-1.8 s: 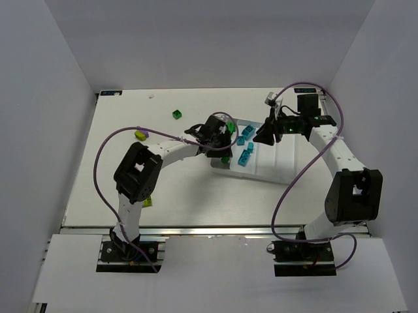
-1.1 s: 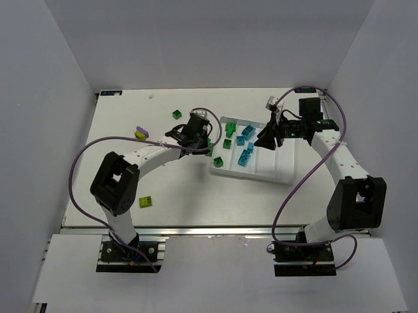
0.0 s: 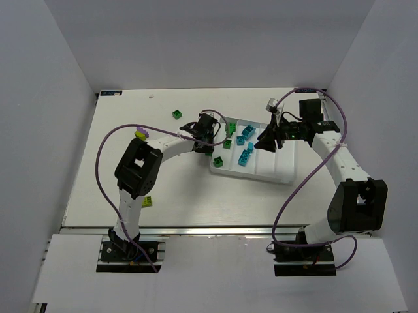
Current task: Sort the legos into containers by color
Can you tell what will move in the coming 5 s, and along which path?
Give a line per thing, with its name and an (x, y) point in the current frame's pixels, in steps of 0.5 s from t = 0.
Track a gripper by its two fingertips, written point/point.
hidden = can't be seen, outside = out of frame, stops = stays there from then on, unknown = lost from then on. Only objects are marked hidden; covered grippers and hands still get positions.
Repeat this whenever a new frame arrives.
long green brick: (209, 150) (209, 150) (204, 155) (204, 156) (204, 156) (204, 156) (201, 159) (205, 153) (219, 137) (220, 140) (219, 141)
robot's left gripper: (204, 150)/(209, 150) (203, 151)/(207, 151) (195, 156)/(201, 156) (194, 157)/(204, 158) (198, 152)/(208, 152) (198, 153)/(209, 154) (199, 154)/(205, 155) (195, 154)/(202, 154) (218, 132)/(225, 132) (220, 134)/(230, 135) (202, 132)/(210, 133)

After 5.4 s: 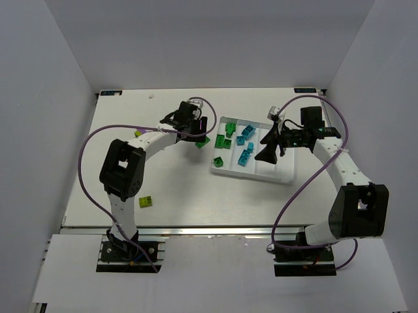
long green brick: (202, 142) (202, 142) (201, 141) (199, 146) (203, 150) (203, 151) (203, 151) (203, 151) (204, 150) (212, 147) (224, 154)
robot's left gripper: (192, 138)/(205, 139) (196, 140)/(207, 144) (198, 139)/(204, 141) (202, 133)/(203, 133) (205, 130)/(217, 131) (197, 139)/(208, 138) (198, 148)/(210, 148) (200, 150)/(207, 150) (198, 152)/(205, 152) (212, 141)/(219, 141) (216, 141)/(229, 142)

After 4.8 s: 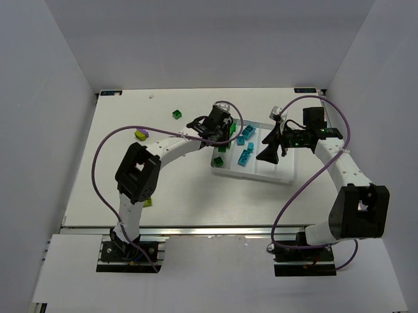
long green brick: (223, 146) (225, 155) stops
small green brick: (177, 114) hidden hidden hidden (178, 119) (192, 131) (217, 140) (218, 149) stops
robot's left gripper: (220, 142)/(227, 143) (215, 137)/(217, 136) (177, 119)/(190, 111) (170, 120)/(181, 112) (173, 115)/(179, 111) (188, 125)/(194, 121) (218, 141)/(224, 139) (215, 141)/(226, 139) (165, 143)/(175, 138) (132, 155)/(146, 144) (114, 160)/(128, 148)
robot's right gripper: (256, 157)/(262, 142) (256, 153)/(262, 139) (256, 152)/(262, 138) (256, 152)/(262, 138) (258, 151)/(264, 136) (259, 151)/(263, 142) (260, 149)/(260, 148) (258, 154)/(263, 143) (234, 174)/(232, 161) (174, 207)/(168, 189) (146, 210)/(143, 191)

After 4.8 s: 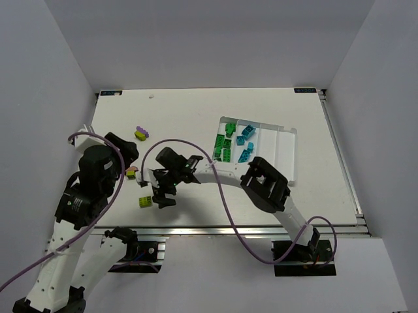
rectangular lime brick: (145, 202) hidden (182, 185) (229, 163) (259, 151) hidden (267, 150) (267, 150) (267, 150) hidden hidden
robot's left gripper: (120, 154)/(134, 143) (111, 160)/(126, 148) (112, 159)/(126, 147) (135, 163)/(147, 152) (145, 165)/(158, 153) (138, 166)/(151, 153) (125, 173)/(135, 157) (123, 172)/(135, 159) (117, 172)/(129, 159) (119, 171)/(132, 163) (130, 174)/(140, 168)
robot's right gripper: (159, 208)/(154, 189) (144, 210)/(142, 195) (159, 205)/(158, 197) (236, 152)/(238, 144) (258, 155)/(261, 150) (262, 146)/(267, 142) (261, 148)/(271, 136) (258, 144)/(267, 131) (257, 148)/(265, 135) (257, 149)/(265, 137) (256, 153)/(265, 141)

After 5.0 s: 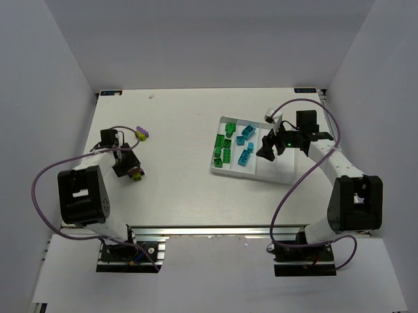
small lime brick: (137, 177) (147, 185) (147, 185) (147, 185) (147, 185) (148, 185) (148, 184) (161, 171) hidden hidden hidden
dark purple brick: (136, 173) (145, 182) (145, 182) (145, 182) (145, 182) (145, 182) (145, 181) (158, 168) (174, 159) (190, 152) (206, 145)
robot's left gripper: (129, 173)/(139, 166) (138, 179)/(149, 171) (141, 180)/(156, 172) (133, 176)/(151, 169) (136, 186)/(155, 178) (138, 189)/(156, 180) (138, 188)/(153, 180) (155, 174)/(166, 164) (198, 156)/(207, 145) (206, 152)/(215, 141) (210, 150)/(218, 138)
robot's right gripper: (256, 153)/(265, 141) (256, 153)/(264, 141) (256, 153)/(264, 140) (256, 152)/(264, 139) (256, 154)/(264, 142) (256, 155)/(264, 143) (256, 155)/(264, 142) (239, 165)/(244, 154) (210, 149)/(222, 147) (206, 152)/(218, 152) (206, 149)/(216, 149)

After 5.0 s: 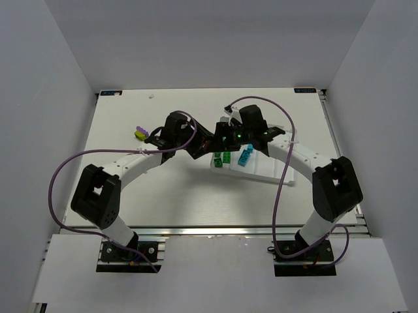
small lime brick: hidden hidden (222, 149) hidden hidden hidden (268, 159) stops
dark purple brick: (206, 145) (207, 145) (206, 144) (209, 145) (233, 144) hidden hidden hidden hidden (285, 173) (285, 173)
robot's left gripper: (210, 150)/(218, 138) (210, 149)/(218, 137) (207, 147)/(215, 136) (209, 151)/(219, 141) (229, 150)/(241, 144) (256, 148)/(268, 143) (278, 154)/(291, 154) (279, 156)/(292, 155) (279, 155)/(294, 154) (276, 152)/(286, 152) (211, 126)/(214, 125)
robot's right gripper: (206, 150)/(217, 149) (207, 149)/(213, 148) (224, 153)/(229, 150) (257, 158)/(262, 154) (262, 161)/(273, 152) (302, 135)/(313, 131) (302, 141)/(312, 138) (302, 141)/(312, 138) (298, 147)/(310, 142) (295, 150)/(305, 143) (272, 160)/(277, 145)

